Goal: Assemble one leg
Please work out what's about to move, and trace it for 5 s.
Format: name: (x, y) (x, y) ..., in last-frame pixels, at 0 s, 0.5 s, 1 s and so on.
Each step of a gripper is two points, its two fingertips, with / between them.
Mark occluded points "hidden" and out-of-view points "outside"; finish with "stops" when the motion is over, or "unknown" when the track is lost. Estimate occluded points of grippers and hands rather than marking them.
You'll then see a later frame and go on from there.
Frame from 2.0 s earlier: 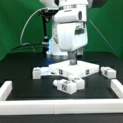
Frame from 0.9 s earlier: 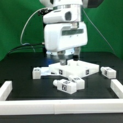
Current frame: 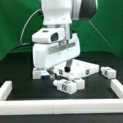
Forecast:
white table leg: (65, 86) (65, 86) (65, 86) (45, 87) (30, 87) stops
white table leg: (77, 82) (77, 82) (77, 82) (77, 82) (77, 82) (77, 82) (77, 82) (77, 82) (77, 82) (76, 82) (55, 64)
gripper: (54, 78)/(66, 72) (55, 86)/(66, 79) (55, 88)/(66, 81) (46, 84)/(51, 81) (21, 86)/(28, 83) (20, 85)/(35, 80) (45, 74)/(61, 70) (66, 76)/(82, 73) (69, 84)/(85, 81) (72, 84)/(82, 82) (51, 64)/(58, 63)

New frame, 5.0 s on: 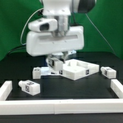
white table leg: (55, 64) (49, 62) (35, 63) (45, 68) (47, 77) stops
gripper: (51, 64)/(58, 63) (51, 63)/(59, 62) (32, 64)/(40, 62) (43, 72)/(50, 71) (44, 78)/(51, 77) (42, 72)/(57, 69) (55, 64)/(69, 61) (55, 66)/(69, 63) (55, 70)/(68, 68) (56, 74)/(68, 72) (59, 73)/(64, 72)

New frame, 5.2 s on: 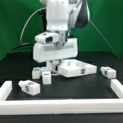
white square tabletop: (71, 68) (75, 53) (76, 58) (78, 62) (79, 66) (82, 72) (84, 83) (87, 87) (91, 89) (94, 91) (94, 91)
gripper: (56, 69)/(57, 69) (56, 53)/(57, 52) (55, 51)/(57, 51) (54, 55)/(56, 55) (54, 65)/(55, 65) (55, 68)/(56, 68) (57, 83)/(58, 83) (57, 83)/(58, 83) (66, 93)/(67, 93) (66, 93)/(68, 93) (53, 70)/(71, 69)

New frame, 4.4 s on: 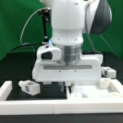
white table leg: (47, 77) (47, 77) (47, 77) (47, 77) (47, 77) (47, 77) (47, 77) (47, 77) (47, 77) (47, 77) (48, 74)
gripper: (66, 93)/(68, 93) (55, 74)/(73, 73) (51, 69)/(71, 69) (41, 67)/(60, 65) (43, 67)/(61, 65) (42, 65)/(60, 63) (34, 70)/(52, 68) (36, 71)/(53, 70) (37, 74)/(54, 73) (38, 78)/(55, 77) (43, 74)/(51, 73)

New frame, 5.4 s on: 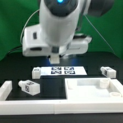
white table leg: (54, 58) (57, 61) (70, 61) (86, 61) (110, 58) (111, 60) (114, 66) (118, 72) (118, 77) (118, 81) (117, 83)
gripper: (50, 57)/(58, 57) (52, 60)/(61, 59) (77, 53)/(86, 53) (80, 56)/(89, 56) (104, 50)/(115, 48) (108, 55)/(119, 54) (106, 56)/(117, 56) (114, 64)/outside (112, 70)/(122, 69) (112, 75)/(122, 75) (111, 75)/(121, 75)

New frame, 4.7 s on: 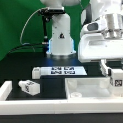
gripper: (111, 75)/(121, 75) (110, 75)/(122, 75) (103, 74)/outside (104, 78)/outside (111, 77)/(121, 78) (112, 77)/(122, 79) (116, 77)/(119, 80) (108, 76)/outside (106, 77)/outside (108, 79)/outside (113, 78)/(122, 80)

